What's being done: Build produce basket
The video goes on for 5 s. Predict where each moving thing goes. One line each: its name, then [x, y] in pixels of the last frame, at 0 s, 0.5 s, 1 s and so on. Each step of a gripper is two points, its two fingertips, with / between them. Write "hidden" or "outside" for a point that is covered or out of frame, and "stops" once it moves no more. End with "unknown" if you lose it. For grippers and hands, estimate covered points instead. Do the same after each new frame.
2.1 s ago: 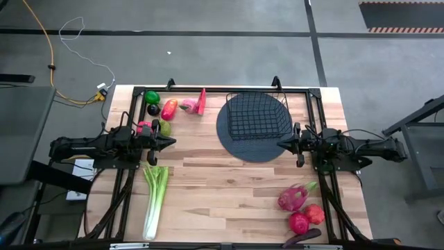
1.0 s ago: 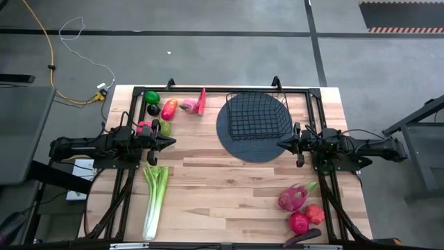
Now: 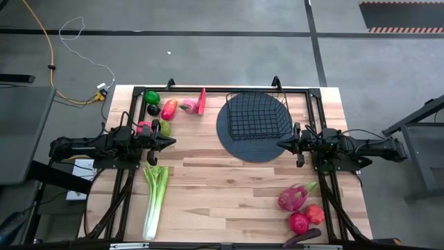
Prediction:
green pear: [163, 128] [163, 128] [163, 128] [163, 128] [163, 128] [163, 128] [173, 124] [185, 119] [197, 114] [220, 111] [234, 111]
robot's left gripper: [176, 142]/[176, 142] [173, 136]/[173, 136] [173, 118]/[174, 120] [158, 116]/[168, 123] [151, 120]/[164, 122] [154, 120]/[166, 122] [156, 124]/[165, 126] [161, 123]/[164, 123] [188, 110]/[190, 113] [213, 106]/[214, 110] [225, 105]/[226, 108]
robot's right gripper: [276, 144]/[276, 144] [276, 144]/[276, 144] [276, 144]/[276, 144] [276, 144]/[276, 144] [276, 144]/[276, 144] [276, 144]/[276, 144] [276, 144]/[276, 144] [276, 144]/[276, 144] [276, 144]/[276, 144] [276, 144]/[276, 144] [296, 119]/[296, 119]

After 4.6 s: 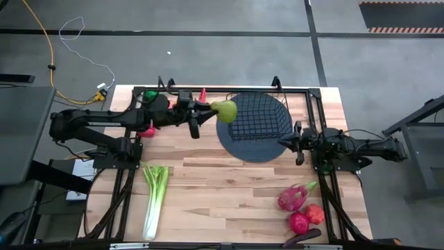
green pear: [225, 110] [236, 111] [244, 112] [249, 116] [251, 118] [251, 119] [262, 121] [267, 112] [271, 106] [268, 110] [268, 112]
robot's left gripper: [217, 106]/[218, 110] [228, 105]/[229, 109] [241, 109]/[242, 113] [246, 113]/[246, 117] [245, 112]/[246, 117] [246, 111]/[247, 116] [238, 99]/[240, 108] [209, 93]/[210, 101] [197, 91]/[198, 99] stops
robot's right gripper: [277, 140]/[277, 140] [293, 119]/[293, 119] [274, 119]/[277, 112] [256, 119]/[260, 106] [246, 125]/[247, 112] [247, 124]/[247, 114] [260, 121]/[261, 113] [272, 111]/[275, 104] [266, 104]/[272, 99] [262, 107]/[270, 105] [263, 108]/[271, 107]

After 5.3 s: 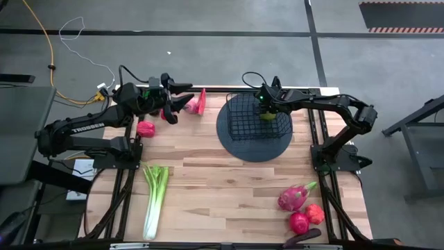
watermelon slice: [202, 101] [202, 101] [202, 101] [202, 101] [202, 101] [202, 101] [202, 101] [202, 101] [204, 101] [215, 82] [236, 86]
robot's left gripper: [192, 85]/[194, 94] [193, 86]/[195, 95] [193, 87]/[195, 95] [194, 89]/[196, 97] [194, 90]/[196, 97] [196, 91]/[202, 95] [197, 111]/[204, 113] [196, 109]/[203, 111] [199, 111]/[201, 111] [202, 85]/[203, 86] [237, 103]/[239, 104]
robot's right gripper: [263, 108]/[271, 107] [262, 110]/[276, 107] [260, 104]/[273, 99] [271, 113]/[278, 101] [269, 109]/[270, 95] [265, 102]/[269, 92] [263, 105]/[266, 94] [263, 105]/[266, 94] [263, 105]/[266, 93] [263, 100]/[266, 89] [267, 89]/[268, 76]

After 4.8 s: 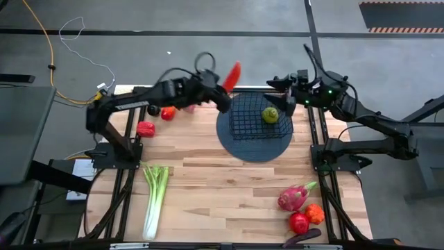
watermelon slice: [231, 78] [243, 97] [247, 108] [246, 113] [253, 126] [257, 129] stops
robot's left gripper: [224, 91]/[225, 91] [244, 116]/[246, 116] [240, 121]/[241, 121] [236, 119]/[241, 119] [234, 114]/[241, 115] [225, 82]/[232, 87] [199, 95]/[201, 103] [183, 93]/[185, 102] stops
robot's right gripper: [264, 94]/[266, 82] [268, 88]/[269, 75] [268, 88]/[269, 75] [268, 88]/[269, 75] [268, 88]/[269, 75] [268, 88]/[268, 76] [266, 96]/[266, 81] [264, 100]/[266, 84] [264, 109]/[264, 92] [270, 130]/[267, 114] [296, 178]/[295, 162]

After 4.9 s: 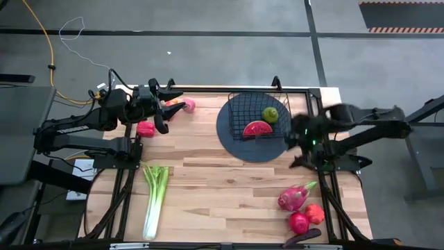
dragon fruit: [294, 197] [293, 197] [293, 197] [292, 197] [288, 192] [270, 174] [256, 132] [252, 111] [250, 111] [250, 111] [253, 111]
robot's right gripper: [291, 170]/[289, 154] [312, 204]/[308, 187] [306, 202]/[301, 185] [303, 196]/[300, 180] [304, 186]/[304, 185] [281, 180]/[281, 180] [272, 119]/[272, 119] [269, 106]/[269, 106] [263, 109]/[263, 109] [262, 108]/[263, 99] [258, 113]/[263, 103]

